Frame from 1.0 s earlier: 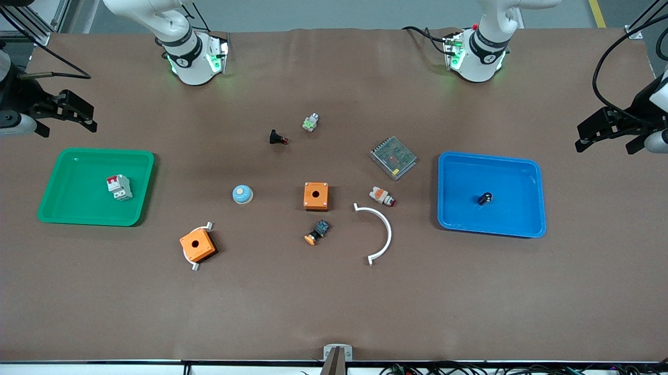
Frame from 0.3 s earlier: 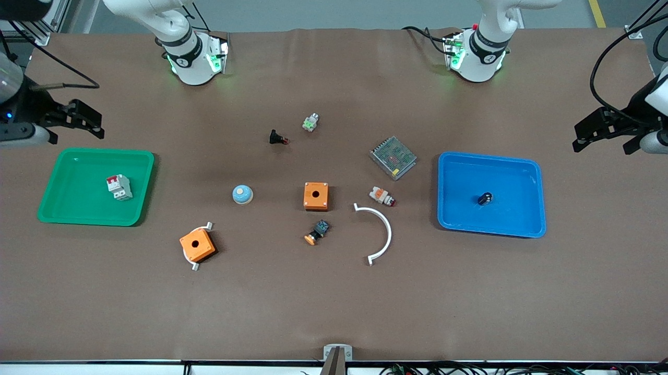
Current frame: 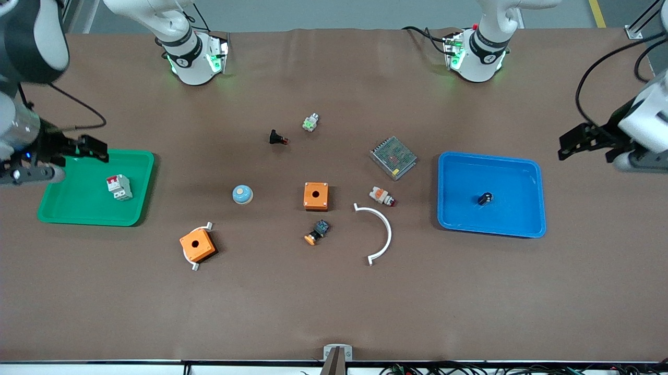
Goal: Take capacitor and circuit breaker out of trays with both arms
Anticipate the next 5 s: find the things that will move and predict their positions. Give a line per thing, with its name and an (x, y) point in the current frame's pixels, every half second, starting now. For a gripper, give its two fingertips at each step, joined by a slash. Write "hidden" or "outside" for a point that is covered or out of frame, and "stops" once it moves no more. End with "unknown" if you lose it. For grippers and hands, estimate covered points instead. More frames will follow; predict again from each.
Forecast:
white and red circuit breaker: (119, 187) (119, 187) (119, 187) (119, 187) (119, 187) (119, 187) (113, 190) (149, 192) (204, 189) (247, 199) (271, 205)
robot's left gripper: (560, 158)/(603, 160) (506, 178)/(541, 181) (477, 187)/(507, 190) (474, 193)/(502, 196) (477, 192)/(494, 194) (483, 194)/(493, 196) (451, 217)/(462, 217) (395, 233)/(405, 230) (357, 232)/(366, 228) stops
robot's right gripper: (67, 163)/(107, 159) (75, 187)/(109, 180) (93, 187)/(121, 177) (105, 194)/(130, 182) (101, 193)/(124, 181) (110, 191)/(121, 185) (106, 191)/(116, 185) (137, 194)/(148, 190) (199, 185)/(212, 184) (245, 193)/(257, 194) (266, 202)/(277, 203)

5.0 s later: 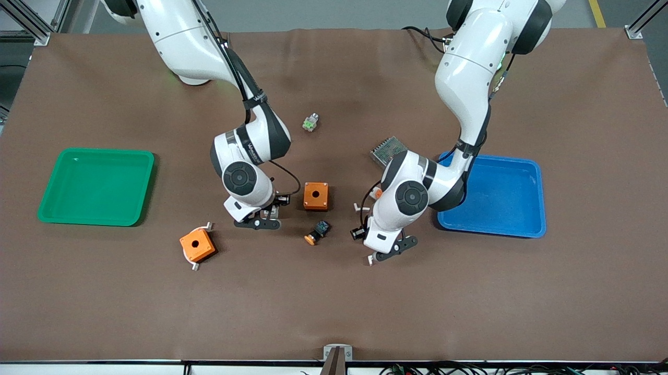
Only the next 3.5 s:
robot's left gripper: (358, 236)/(371, 230) (363, 251)/(388, 238) (416, 250)/(444, 235) (493, 229)/(527, 223) (548, 187)/(590, 189) (569, 160)/(615, 163) (579, 155)/(628, 158) (576, 158)/(626, 162)
robot's right gripper: (266, 202)/(278, 203) (268, 203)/(279, 204) (264, 203)/(281, 204) (249, 197)/(278, 200) (204, 182)/(238, 185) (147, 165)/(184, 170) (73, 159)/(113, 160) (61, 159)/(102, 160)

